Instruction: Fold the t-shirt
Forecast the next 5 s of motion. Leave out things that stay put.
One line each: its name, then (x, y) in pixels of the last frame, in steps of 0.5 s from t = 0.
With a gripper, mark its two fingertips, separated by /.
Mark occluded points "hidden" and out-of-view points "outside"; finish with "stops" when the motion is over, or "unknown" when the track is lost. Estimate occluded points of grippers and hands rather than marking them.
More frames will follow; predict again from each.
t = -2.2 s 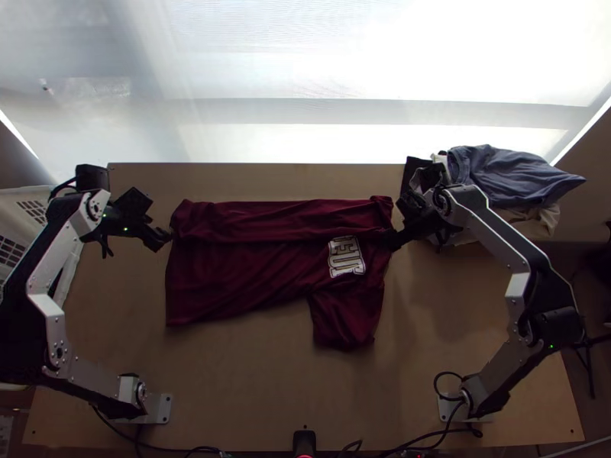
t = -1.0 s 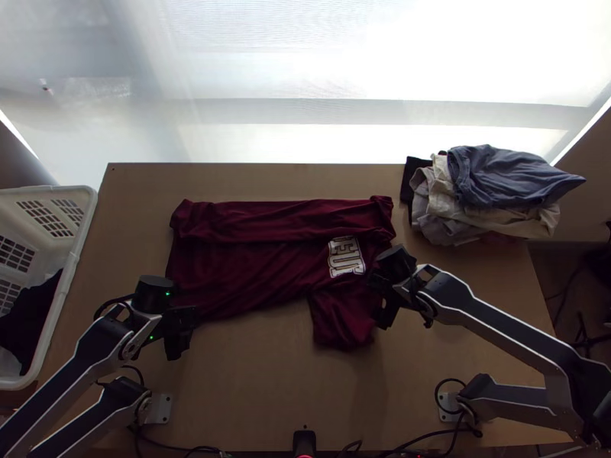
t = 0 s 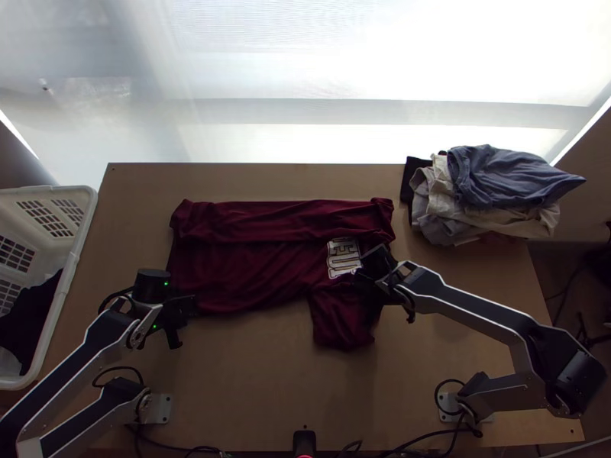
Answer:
maroon t-shirt: (284, 260) (286, 262) (288, 266) (288, 266) (288, 267) (291, 261) (293, 255) (294, 251) stops
robot's left gripper: (186, 300)/(188, 307) (183, 300)/(183, 300) (180, 297)/(186, 324) (182, 314)/(183, 319) (177, 321)/(177, 321) (170, 302)/(170, 302) (177, 234)/(177, 234) (188, 224)/(188, 224) (185, 217)/(197, 239) (149, 196)/(170, 221) (141, 201)/(162, 228)
robot's right gripper: (363, 298)/(365, 293) (381, 307)/(381, 306) (387, 312)/(387, 312) (384, 308)/(384, 308) (384, 316)/(385, 315) (392, 312)/(392, 312) (394, 263)/(394, 262) (389, 242)/(390, 241) (385, 245)/(400, 232) (392, 235)/(418, 219) (387, 255)/(412, 234)

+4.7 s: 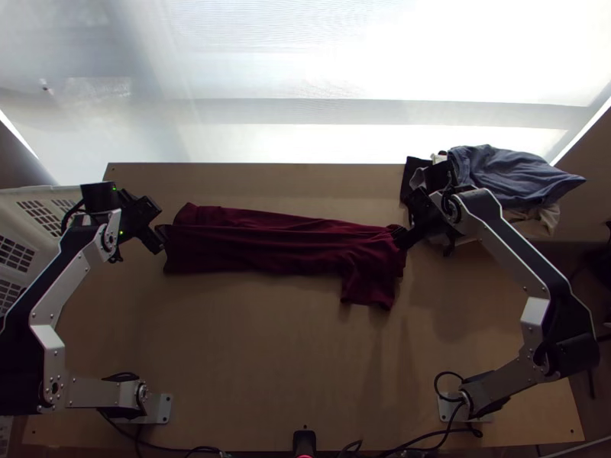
maroon t-shirt: (292, 249) (292, 249) (292, 249) (292, 249) (292, 249) (292, 249) (293, 249) (294, 249) (296, 248) (296, 246) (317, 250)
robot's left gripper: (143, 203)/(164, 228) (151, 195)/(169, 223) (168, 229)/(183, 258) (179, 259)/(188, 289) (190, 260)/(199, 289) (193, 252)/(201, 281) (197, 243)/(202, 271) (195, 237)/(202, 264) (199, 251)/(200, 255) (197, 231)/(198, 232) (244, 223)/(244, 224)
robot's right gripper: (393, 241)/(420, 223) (383, 260)/(408, 238) (378, 261)/(402, 238) (363, 252)/(375, 241) (351, 250)/(351, 250) (350, 252)/(350, 252) (349, 253)/(349, 253) (345, 248)/(345, 248) (345, 251)/(345, 251) (344, 252)/(344, 252) (365, 231)/(365, 231)

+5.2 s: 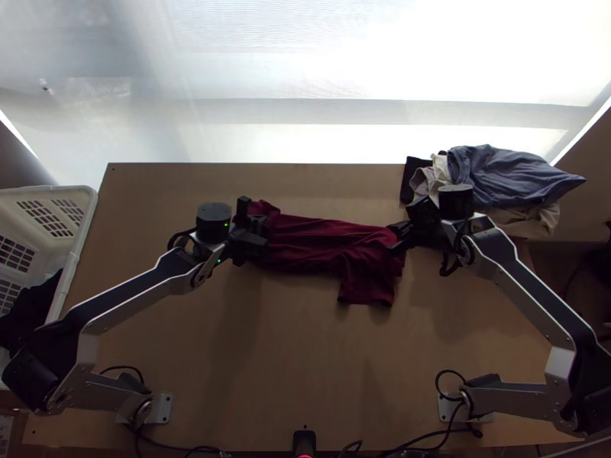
maroon t-shirt: (326, 251) (349, 253) (354, 257) (354, 257) (354, 257) (354, 257) (354, 257) (354, 257) (355, 257) stops
robot's left gripper: (270, 220)/(270, 222) (339, 226)/(338, 227) (376, 247)/(375, 249) (392, 230)/(382, 258) (370, 247)/(360, 278) (346, 226)/(346, 261) (310, 243)/(310, 243) (304, 248)/(304, 248) stops
robot's right gripper: (390, 227)/(390, 227) (433, 234)/(433, 234) (444, 236)/(444, 236) (446, 238)/(446, 238) (445, 237)/(445, 237) (438, 240)/(438, 240) (395, 241)/(395, 241) (346, 231)/(346, 231) (330, 249)/(330, 249) (389, 256)/(389, 256) (447, 255)/(447, 255)

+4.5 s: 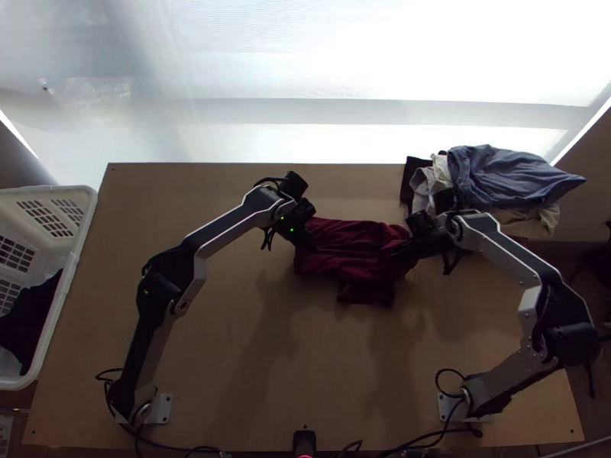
maroon t-shirt: (356, 258) (359, 259) (362, 260) (362, 260) (363, 260) (363, 260) (364, 260) (363, 258) (353, 181) (396, 139) (431, 113)
robot's left gripper: (303, 251)/(303, 251) (304, 250)/(304, 250) (294, 219)/(311, 237) (230, 179)/(255, 197) (187, 188)/(214, 205) (167, 200)/(192, 216) (160, 200)/(186, 217) (154, 199)/(180, 214) (153, 197)/(179, 211) (157, 201)/(184, 213) (156, 204)/(185, 215)
robot's right gripper: (389, 256)/(389, 256) (447, 255)/(447, 255) (385, 267)/(399, 253) (341, 304)/(354, 270) (313, 295)/(324, 262) (300, 286)/(309, 254) (308, 267)/(315, 237) (314, 240)/(315, 237) (352, 132)/(354, 130) (409, 84)/(412, 82) (450, 51)/(454, 49)

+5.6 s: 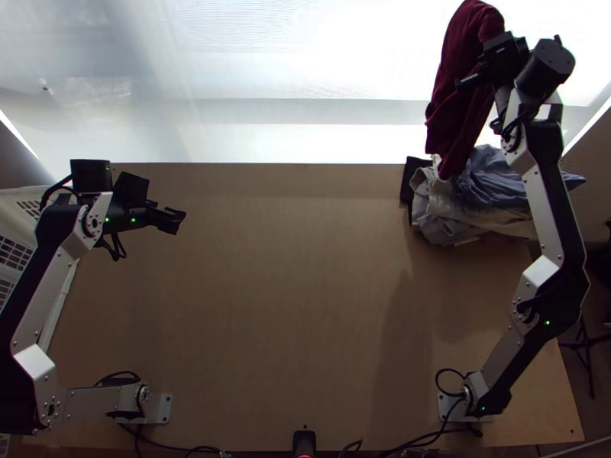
maroon t-shirt: (462, 90) (481, 126) (500, 163) (510, 174) (516, 177) (516, 177) (517, 178) (516, 179) (512, 185) stops
robot's left gripper: (159, 207)/(188, 218) (170, 213)/(199, 225) (184, 217)/(212, 232) (188, 218)/(215, 235) (187, 219)/(214, 236) (182, 225)/(209, 242) (176, 226)/(204, 243) (169, 230)/(197, 246) (159, 234)/(189, 249) (156, 233)/(187, 248) (147, 227)/(181, 241)
robot's right gripper: (492, 32)/(495, 31) (532, 74)/(536, 72) (551, 153)/(554, 152) (552, 188)/(586, 185) (587, 189)/outside (605, 181)/outside (573, 129)/(575, 129) (498, 156)/(498, 156) (465, 182)/(476, 184) (468, 184)/(499, 184) (505, 171)/(554, 167)

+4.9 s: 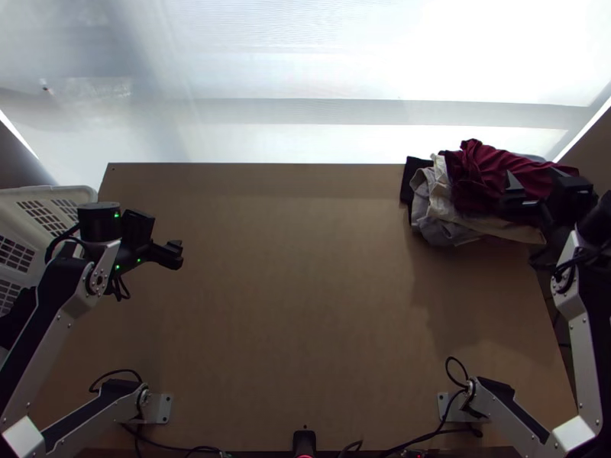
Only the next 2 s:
robot's left gripper: (151, 231)/(184, 245) (134, 245)/(174, 257) (146, 273)/(183, 286) (152, 280)/(186, 293) (151, 281)/(185, 294)
robot's right gripper: (500, 169)/(545, 165) (476, 217)/(525, 214) (452, 268)/(497, 262) (441, 284)/(482, 275) (445, 284)/(486, 277)

